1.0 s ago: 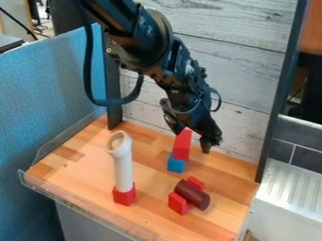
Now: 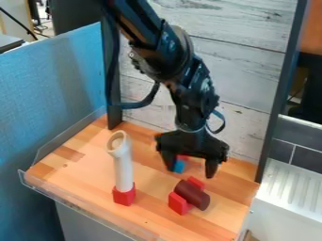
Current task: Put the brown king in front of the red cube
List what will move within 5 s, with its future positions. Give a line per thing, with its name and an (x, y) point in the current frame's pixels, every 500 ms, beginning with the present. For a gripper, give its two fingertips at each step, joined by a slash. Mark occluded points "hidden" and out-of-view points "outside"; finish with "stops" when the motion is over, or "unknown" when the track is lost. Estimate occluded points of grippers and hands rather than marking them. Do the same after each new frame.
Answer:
brown cylinder: (192, 195) (192, 195) (192, 195) (192, 195) (192, 194) (193, 194) (193, 194) (193, 184) (194, 174) (191, 176) (186, 186)
red notched block: (186, 196) (186, 196) (186, 196) (186, 196) (186, 196) (187, 196) (187, 196) hidden hidden hidden (182, 191)
black robot gripper: (171, 170)/(209, 177) (169, 181)/(206, 180) (173, 195)/(208, 191) (183, 198)/(217, 189) (185, 202)/(216, 192) (185, 207)/(213, 196) (185, 212)/(209, 200) (184, 201)/(209, 191) (183, 191)/(208, 183) (179, 192)/(205, 186) (173, 201)/(201, 196)

